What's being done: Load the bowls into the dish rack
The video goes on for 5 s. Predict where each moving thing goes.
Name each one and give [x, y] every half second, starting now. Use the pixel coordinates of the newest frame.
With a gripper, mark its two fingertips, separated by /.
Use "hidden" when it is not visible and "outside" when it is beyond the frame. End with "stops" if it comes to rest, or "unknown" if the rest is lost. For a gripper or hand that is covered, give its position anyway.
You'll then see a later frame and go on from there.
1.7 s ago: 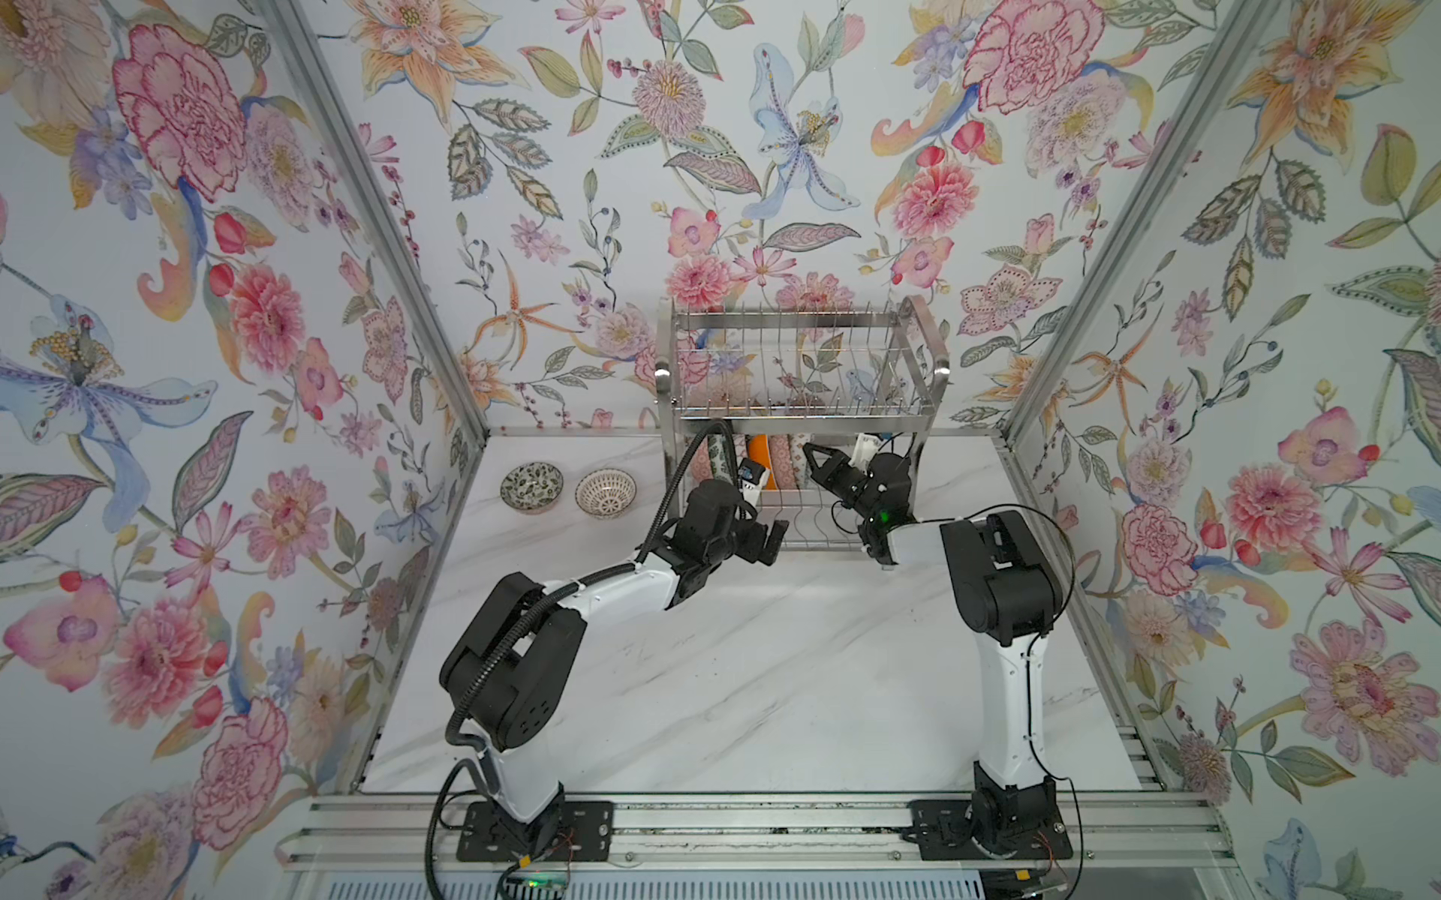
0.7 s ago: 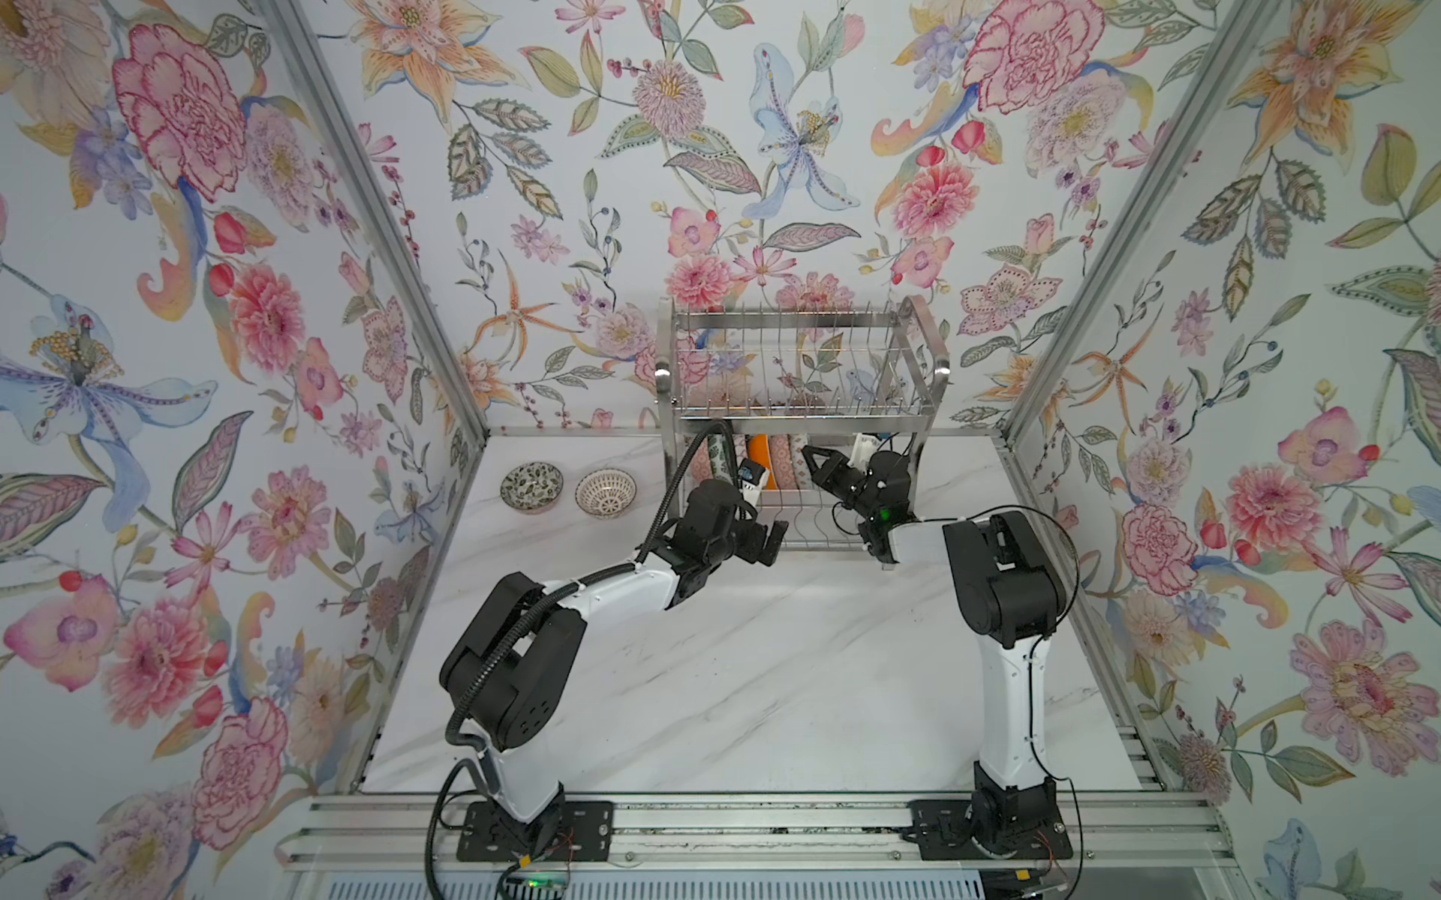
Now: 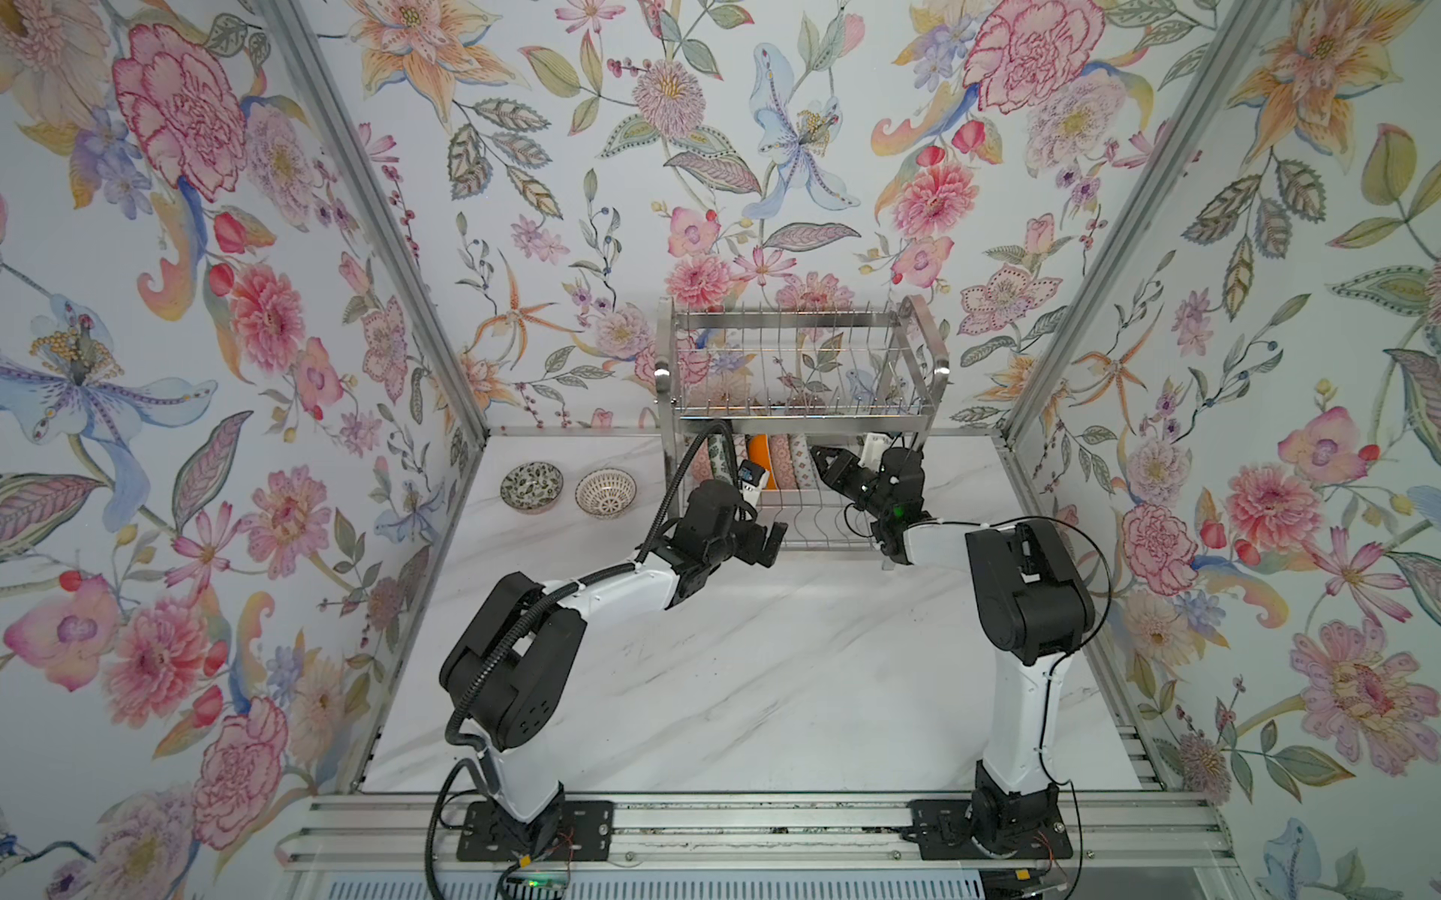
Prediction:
white lattice-patterned bowl: [606, 490] [606, 490] [606, 490] [606, 490] [606, 490] [606, 490] [606, 490] [610, 490] [610, 495] [601, 505] [610, 554]
left gripper: [781, 526]/[770, 565] [775, 534]/[762, 573] [761, 542]/[747, 585] [734, 547]/[723, 594] [654, 533]/[656, 575] [601, 502]/[611, 530] [596, 482]/[609, 502] [592, 488]/[604, 505] [587, 495]/[600, 516] [576, 503]/[590, 526] [581, 552]/[594, 574]
right gripper: [811, 448]/[819, 475] [817, 460]/[825, 489] [796, 472]/[809, 503] [772, 496]/[791, 529] [746, 531]/[766, 568] [717, 547]/[739, 587] [706, 543]/[730, 586] [719, 530]/[743, 573] [725, 527]/[747, 568] [719, 534]/[744, 578] [733, 552]/[756, 599]

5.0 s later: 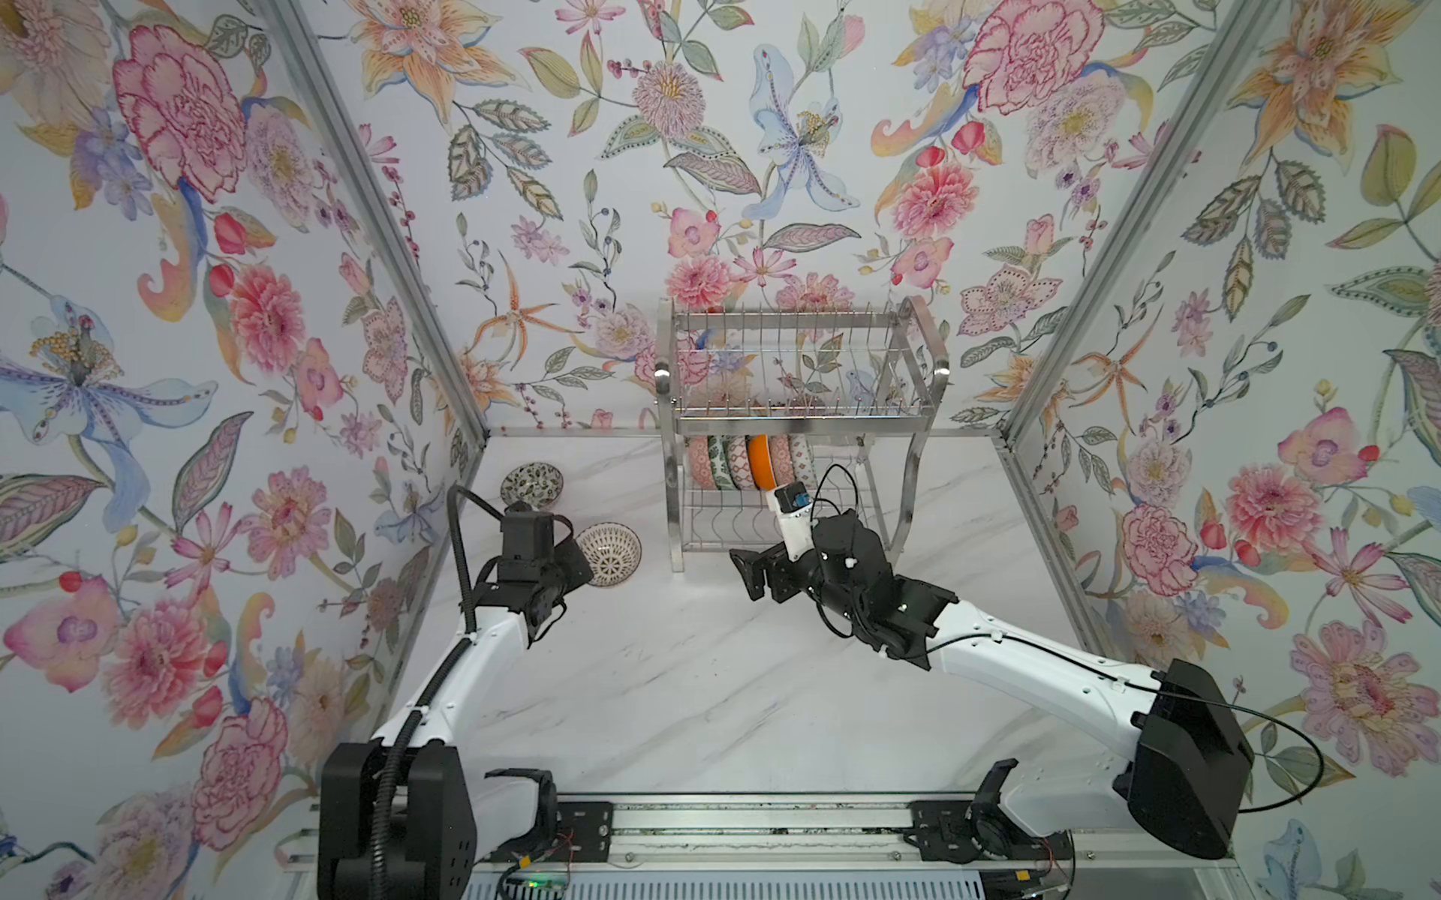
white lattice-patterned bowl: [606, 553] [663, 567] [720, 581] [765, 591] [765, 590] [764, 588] hidden hidden [763, 587] stops
left gripper: [576, 551]/[590, 574] [638, 560]/[645, 584] [699, 569]/[701, 595] [741, 573]/[739, 601] [708, 559]/[710, 593] [675, 545]/[680, 585] [647, 556]/[663, 580] [637, 578]/[663, 586] stops
right gripper: [732, 551]/[754, 598] [755, 558]/[774, 604] [778, 566]/[794, 610] [794, 573]/[808, 615] [781, 579]/[794, 621] [768, 586]/[780, 627] [734, 596]/[747, 637] [706, 603]/[719, 643] stops

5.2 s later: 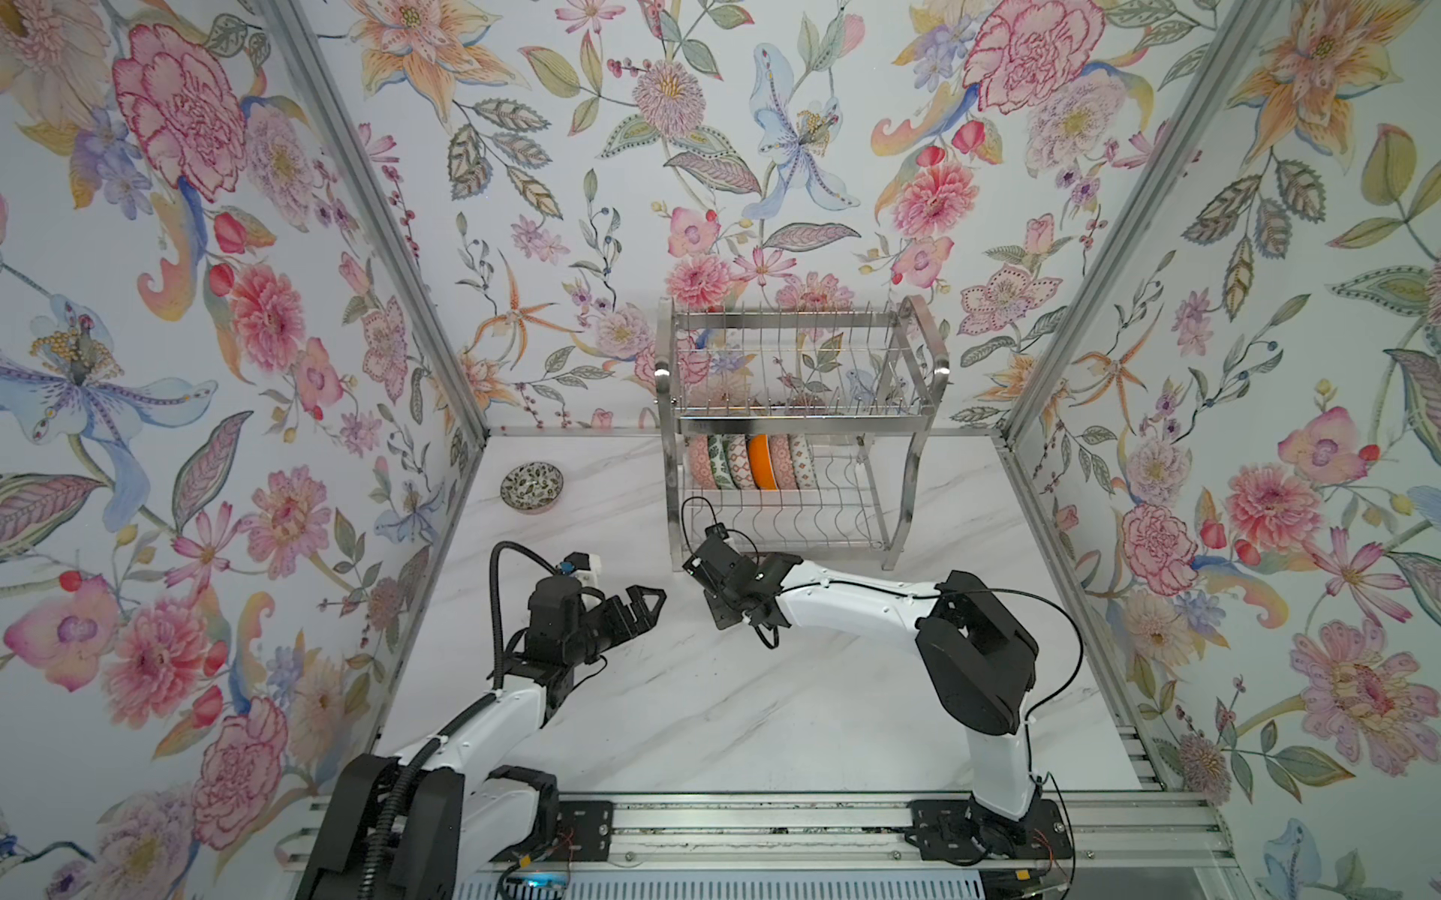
white lattice-patterned bowl: [768, 580] hidden hidden hidden [970, 551] [952, 508] [929, 467] [892, 453] [869, 454] [856, 454] [844, 454]
left gripper: [637, 587]/[664, 594] [639, 582]/[667, 588] [675, 574]/[705, 579] [741, 556]/[766, 561] [798, 535]/[816, 541] [812, 521]/[821, 546] [823, 510]/[823, 551] stops
right gripper: [707, 594]/[720, 628] [726, 586]/[738, 625] [784, 569]/[792, 610] [868, 545]/[866, 584] [949, 511]/[936, 543] [939, 475]/[940, 500] [923, 444]/[934, 464] [906, 438]/[912, 457] [876, 436]/[892, 457] [869, 434]/[885, 457] [858, 436]/[874, 457]

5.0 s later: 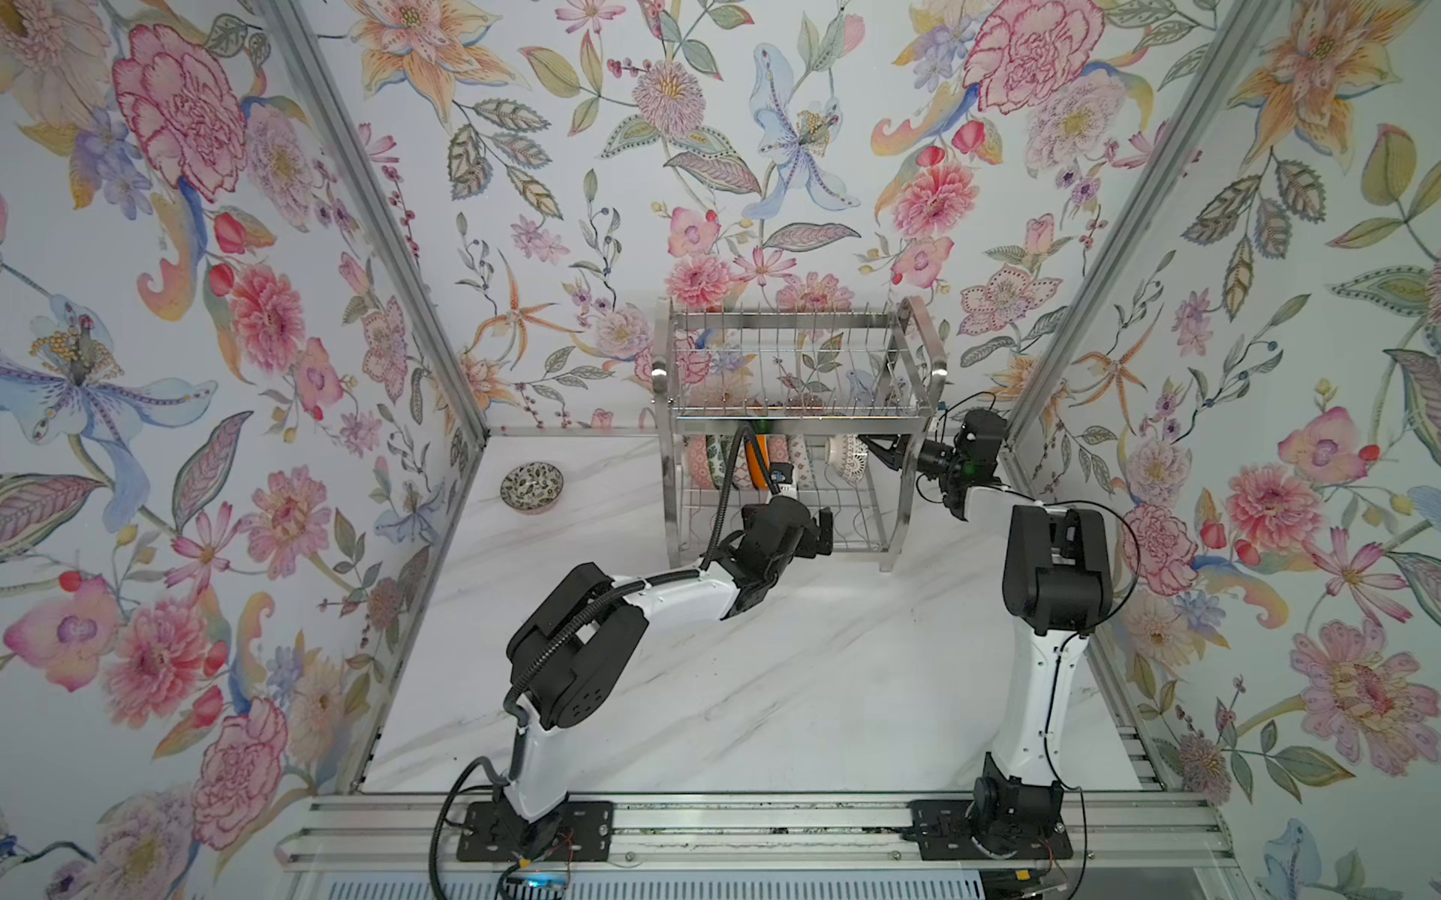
right gripper: [858, 436]/[874, 457] [844, 439]/[859, 460] [838, 436]/[853, 457] [834, 438]/[849, 457] [831, 440]/[845, 459] stops

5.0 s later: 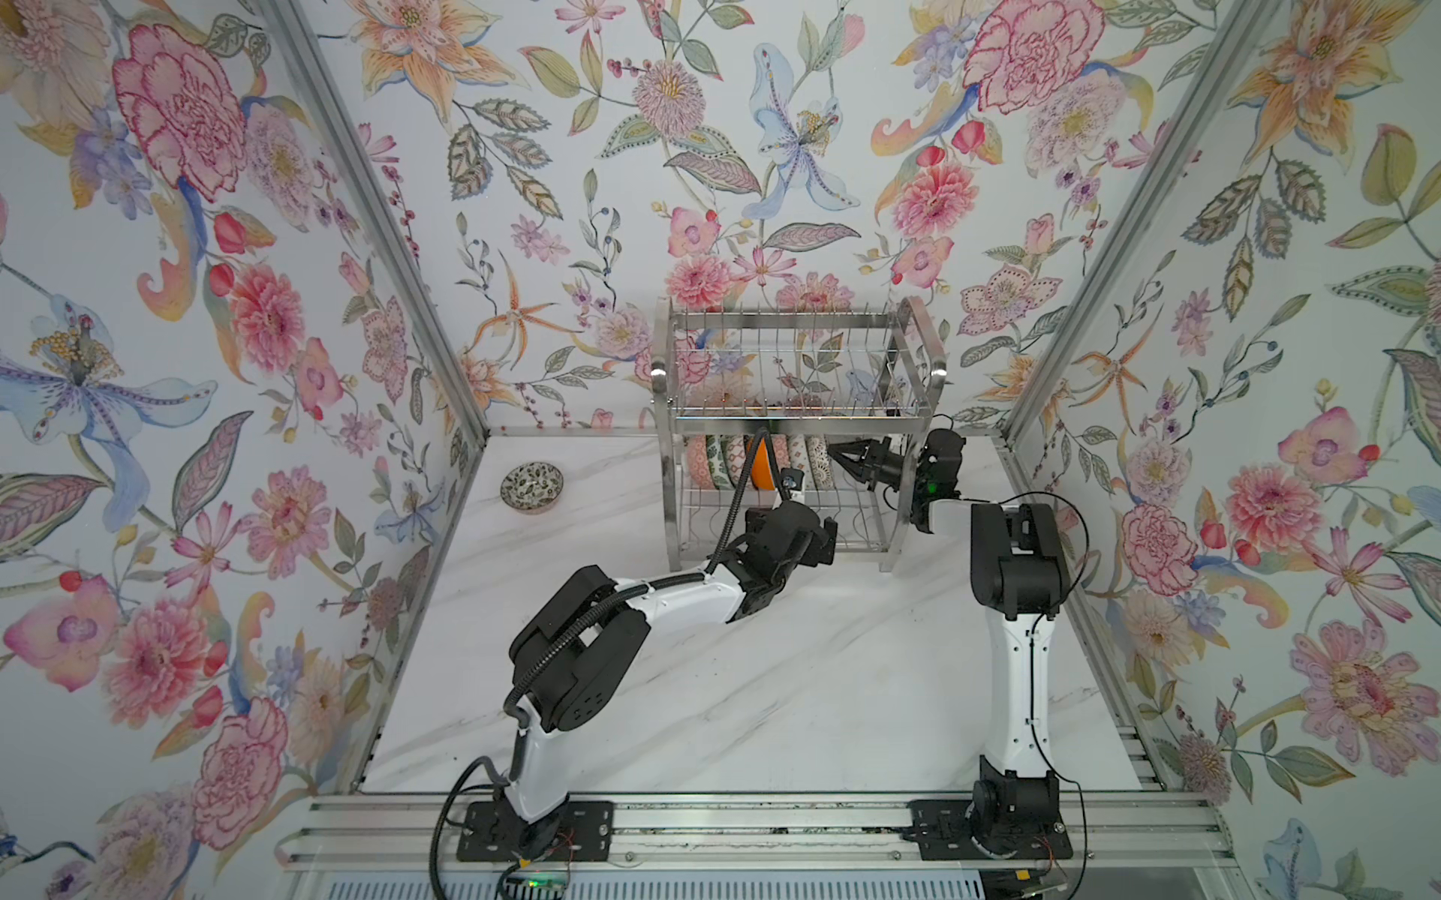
left gripper: [833, 522]/[829, 562] [833, 524]/[827, 562] [833, 524]/[826, 562] [822, 533]/[815, 571] [795, 547]/[790, 592] [726, 530]/[728, 573] [658, 514]/[666, 553] [612, 470]/[621, 506] [595, 447]/[602, 479] [578, 443]/[584, 477] [581, 454]/[587, 485]
right gripper: [826, 445]/[840, 466] [843, 445]/[854, 467] [867, 441]/[876, 463] [905, 436]/[903, 459] [928, 439]/[939, 463] [876, 478]/[888, 509] [824, 517]/[837, 555] [761, 537]/[777, 576] [723, 523]/[743, 559] [693, 530]/[718, 566] [691, 531]/[716, 567]

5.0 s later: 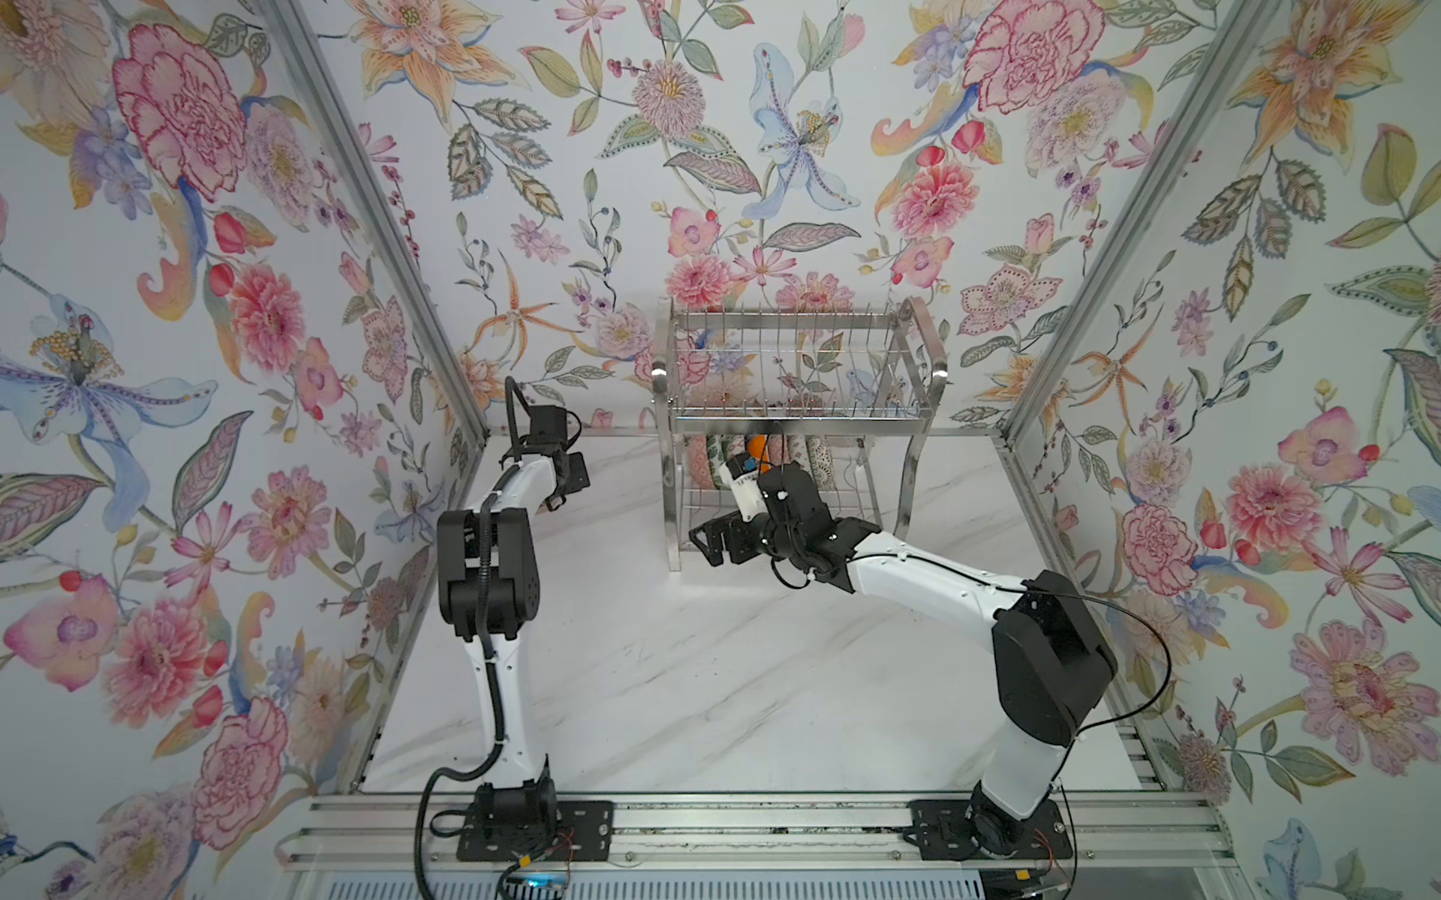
dark green speckled bowl: [531, 486] [529, 494] [527, 506] [529, 517] hidden hidden hidden hidden hidden [754, 594] hidden
left gripper: [581, 454]/[588, 486] [577, 461]/[586, 493] [573, 468]/[582, 499] [593, 498]/[599, 533] [634, 557]/[635, 595] [705, 584]/[699, 624] [773, 591]/[764, 628] [798, 595]/[787, 631] [766, 574]/[759, 614] [702, 538]/[702, 583] [633, 570]/[657, 583]
right gripper: [691, 531]/[716, 567] [691, 531]/[716, 567] [691, 531]/[716, 567] [699, 539]/[724, 574] [719, 555]/[746, 593] [761, 551]/[782, 593] [819, 540]/[833, 583] [832, 538]/[847, 580] [819, 546]/[835, 589] [795, 560]/[813, 603] [724, 585]/[736, 624]

